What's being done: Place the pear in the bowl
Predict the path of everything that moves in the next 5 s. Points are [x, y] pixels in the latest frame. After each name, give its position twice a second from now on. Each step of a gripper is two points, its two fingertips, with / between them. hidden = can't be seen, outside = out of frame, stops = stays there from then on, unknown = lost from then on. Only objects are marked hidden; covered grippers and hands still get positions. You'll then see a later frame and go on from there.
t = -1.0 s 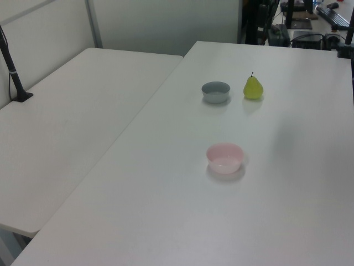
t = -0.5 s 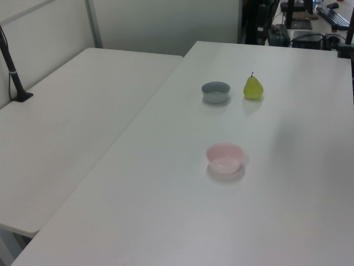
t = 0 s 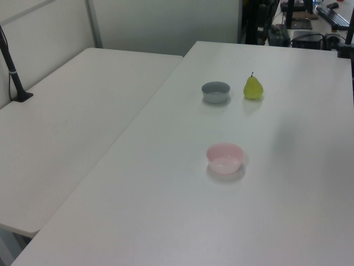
green pear: [253, 88] [253, 88] [253, 88] [253, 88] [253, 88] [253, 88] [253, 88] [253, 89] [253, 89] [255, 85] [260, 64]
gripper: [267, 29]/[260, 37] [268, 26]/[265, 35] [274, 21]/[274, 30] [275, 34]/[276, 44] [265, 54]/[266, 64] [261, 67]/[261, 77] [256, 77]/[254, 88] [253, 84]/[250, 93] [252, 86]/[250, 93] [254, 84]/[253, 91] [258, 64]/[258, 71]

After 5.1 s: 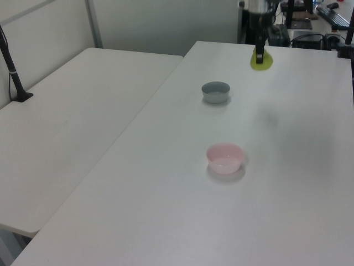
green pear: [261, 58] [267, 40] [263, 44] [251, 68] [237, 112] [229, 137] [227, 149] [229, 153] stops
gripper: [259, 57]/[259, 64] [265, 38]/[266, 44] [262, 42]/[261, 49] [249, 64]/[247, 71] [235, 109]/[232, 118] [228, 133]/[225, 143] [226, 142]/[223, 153] [227, 139]/[221, 154] [231, 110]/[223, 124] [253, 62]/[242, 73] [263, 41]/[254, 52]

